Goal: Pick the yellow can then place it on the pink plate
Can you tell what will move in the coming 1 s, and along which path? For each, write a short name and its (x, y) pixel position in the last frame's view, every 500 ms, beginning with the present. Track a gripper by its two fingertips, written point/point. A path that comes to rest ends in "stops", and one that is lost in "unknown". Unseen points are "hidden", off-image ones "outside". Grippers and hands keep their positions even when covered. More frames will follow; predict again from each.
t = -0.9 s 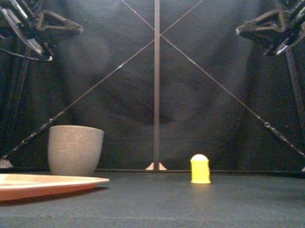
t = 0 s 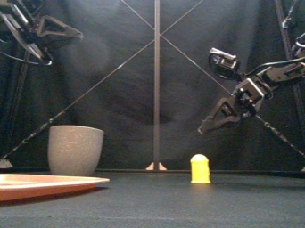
right gripper: (201, 133)/(199, 130) (199, 146)/(197, 140) (198, 171)/(198, 160)

